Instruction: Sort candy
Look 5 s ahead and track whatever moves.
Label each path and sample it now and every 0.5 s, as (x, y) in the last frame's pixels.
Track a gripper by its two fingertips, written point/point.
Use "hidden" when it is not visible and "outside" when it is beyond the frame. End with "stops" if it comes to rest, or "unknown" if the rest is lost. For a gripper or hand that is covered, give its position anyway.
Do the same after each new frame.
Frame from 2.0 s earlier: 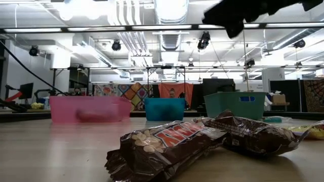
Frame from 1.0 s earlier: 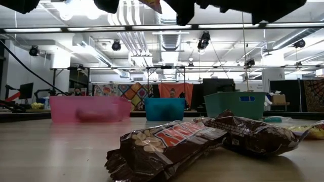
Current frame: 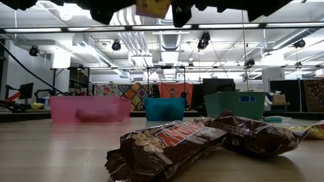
yellow candy packet: (153, 5) (170, 57) (167, 79) (157, 88) hidden hidden hidden hidden hidden hidden hidden
brown PayDay candy bar: (165, 150) (165, 150) (165, 150) (165, 150) (165, 150) (165, 150) (165, 150) (165, 150) (167, 149) (171, 148) (181, 142)
brown PayDay candy bar: (254, 135) (254, 135) (254, 135) (254, 135) (254, 135) (254, 135) (254, 135) (254, 135) (256, 135) (262, 136) (264, 135)
robot's left gripper: outside (115, 44)/(113, 36) (110, 51)/(110, 46) (110, 54)/(110, 49) (110, 54)/(111, 46) (121, 55)/(119, 44) (117, 65)/(108, 52) (145, 84)/(143, 69) (157, 115)/(169, 112) (158, 132)/(169, 138) (159, 134)/(160, 134)
robot's right gripper: outside (168, 49)/(168, 49) (165, 74)/(165, 74) (157, 80)/(158, 80) (158, 78)/(164, 80) (185, 47)/(187, 51) (251, 23)/(248, 33) outside/(321, 27) outside outside outside

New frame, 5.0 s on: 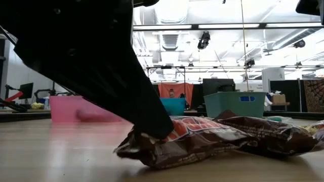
brown PayDay candy bar: (181, 142) (132, 87) (108, 33) (89, 72) (87, 94) (87, 99) hidden hidden hidden hidden hidden
yellow candy packet: (309, 132) (309, 132) (309, 132) (309, 132) (309, 132) (309, 132) (309, 132) (309, 132) (308, 131) (304, 126) (292, 107)
robot's left gripper: (159, 134)/(160, 134) (117, 78)/(117, 78) (101, 27)/(101, 27) (87, 68)/(87, 68) (86, 88)/(86, 88) (86, 89)/(88, 89) (96, 77)/(99, 77) (113, 47)/(116, 46) (113, 49)/(115, 48) (113, 50)/(115, 49) (114, 54)/(116, 53)
robot's right gripper: outside outside/(319, 23) (273, 24)/(267, 29) (241, 42)/(241, 44) (237, 50)/(238, 51) (246, 51)/(248, 55) (263, 54)/(266, 62) outside/(319, 97) outside/(321, 128) outside outside

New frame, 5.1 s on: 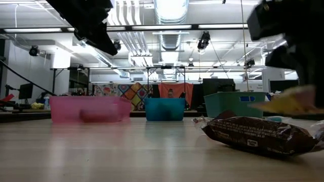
yellow candy packet: (290, 103) (202, 63) (170, 74) hidden hidden hidden hidden hidden hidden hidden hidden
robot's left gripper: (114, 53)/(116, 53) (111, 49)/(112, 48) (95, 48)/(95, 47) (93, 48)/(93, 47) (92, 49)/(93, 48) (94, 47)/(95, 46) (103, 42)/(104, 40) (105, 42)/(106, 39) (108, 39)/(108, 36) stops
robot's right gripper: (316, 106)/(316, 106) (215, 68)/(215, 68) (177, 76)/(177, 76) (171, 96)/(171, 96) (169, 102)/(169, 102) (169, 95)/(170, 94) (185, 51)/(187, 52) (226, 23)/(226, 26) (298, 56)/(294, 60) outside outside

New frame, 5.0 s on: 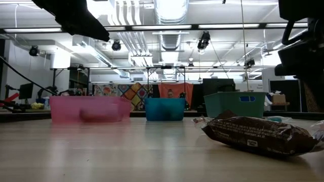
orange candy in clear wrapper: (321, 127) (321, 126) (318, 123) (241, 77) (207, 70) (226, 85) hidden hidden hidden hidden hidden
robot's left gripper: (108, 38)/(108, 36) (108, 38)/(108, 36) (108, 38)/(108, 36) (108, 38)/(108, 36) (108, 38)/(108, 36) (108, 38)/(108, 36) (108, 38)/(108, 36) (109, 37)/(109, 34) (111, 29)/(109, 24) (133, 18)/(127, 11) (169, 26)/(157, 16)
robot's right gripper: outside outside outside (247, 78)/(247, 78) (208, 68)/(208, 68) (229, 84)/(229, 84) (233, 88)/(233, 87) (231, 84)/(234, 82) (233, 58)/(235, 61) outside/(322, 46) outside

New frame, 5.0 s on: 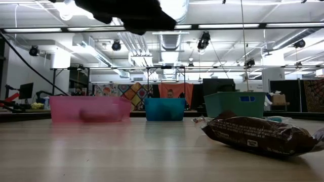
brown PayDay candy bar: (262, 135) (263, 135) (264, 135) (265, 135) (260, 97) (238, 66) (154, 66) (110, 82) (107, 102) hidden hidden
robot's left gripper: (169, 26)/(157, 16) (223, 66)/(203, 67) (246, 116)/(233, 124) (240, 131)/(226, 143) (236, 132)/(230, 137) (220, 60)/(219, 60) (147, 67)/(147, 67) (107, 75)/(107, 75) (110, 97)/(110, 98) (112, 98)/(113, 99) (109, 79)/(112, 79)

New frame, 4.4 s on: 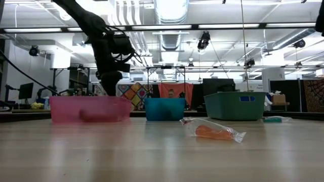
yellow candy packet: hidden hidden hidden hidden hidden hidden (218, 55) (192, 66) (173, 67) (178, 98) (178, 98)
robot's left gripper: (112, 98)/(113, 99) (107, 86)/(109, 87) (126, 38)/(128, 33) (118, 19)/(119, 13) (122, 21)/(123, 15) (124, 25)/(125, 19) (128, 34)/(130, 29) (117, 25)/(116, 17) (113, 26)/(112, 19) stops
robot's right gripper: outside outside outside outside outside outside (269, 45)/(269, 45) (199, 60)/(199, 60) (179, 60)/(179, 60) (176, 78)/(176, 78) (180, 60)/(180, 60)

